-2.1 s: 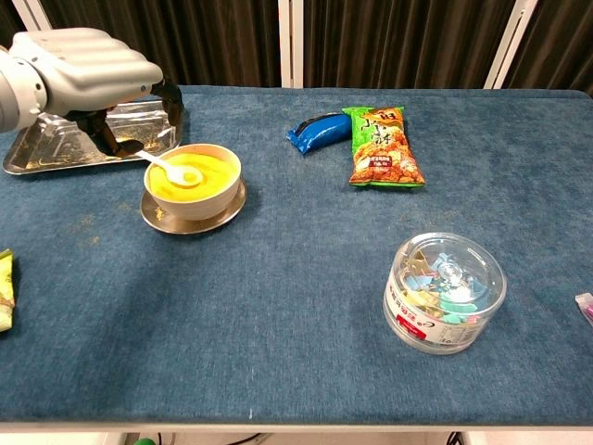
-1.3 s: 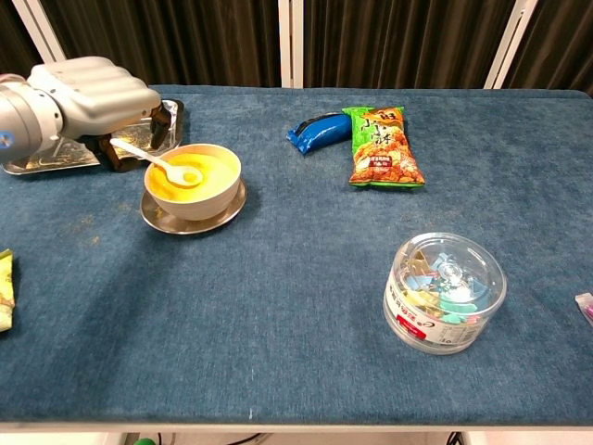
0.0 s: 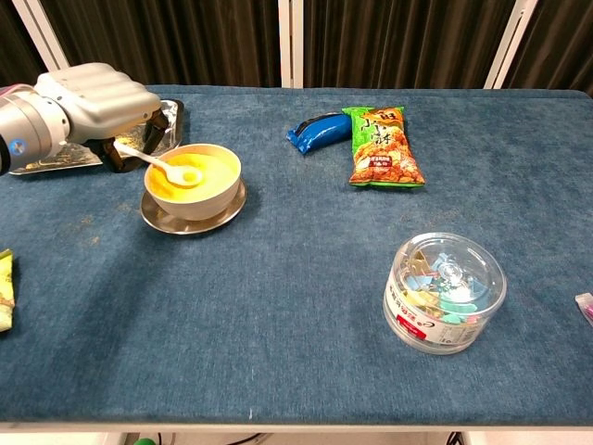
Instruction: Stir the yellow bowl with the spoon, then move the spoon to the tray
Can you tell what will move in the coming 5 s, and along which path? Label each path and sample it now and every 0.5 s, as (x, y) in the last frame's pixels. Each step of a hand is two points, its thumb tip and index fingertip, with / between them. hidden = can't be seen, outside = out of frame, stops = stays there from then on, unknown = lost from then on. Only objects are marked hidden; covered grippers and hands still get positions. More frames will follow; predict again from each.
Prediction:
white plastic spoon: (165, 167) (162, 167) (163, 157) (163, 141) (165, 141) (166, 145) (157, 145) (168, 154) (168, 152) (153, 141) (157, 151)
five-fingered robot hand: (140, 161)/(146, 152) (138, 158)/(145, 150) (137, 148)/(142, 142) (134, 133)/(140, 124) (136, 127)/(145, 117) (147, 133)/(156, 125) (140, 135)/(149, 127) (152, 146)/(161, 137) (148, 142)/(157, 133) (128, 129)/(138, 121) (138, 141)/(147, 132)

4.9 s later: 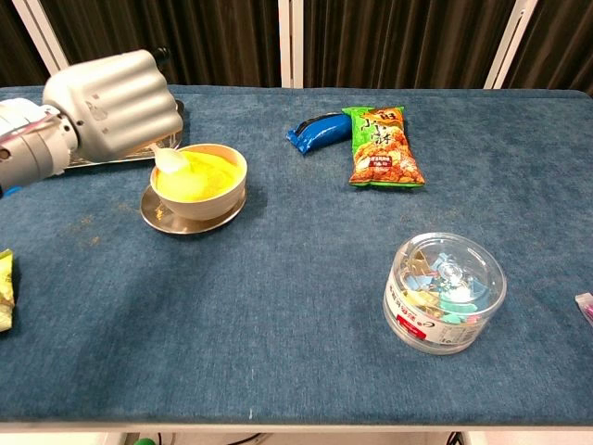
white plastic spoon: (156, 148) (163, 162) (162, 163) (155, 155) (157, 144) (156, 133) (153, 132) (159, 126) (158, 116) (106, 83) (64, 122)
five-fingered robot hand: (137, 138)/(146, 130) (141, 155)/(150, 146) (139, 157)/(147, 148) (132, 144)/(141, 135) (135, 133)/(143, 124) (135, 122)/(142, 112) (133, 117)/(142, 108) (141, 110)/(150, 101) (138, 99)/(148, 91) (72, 84)/(77, 72) (29, 121)/(34, 110)

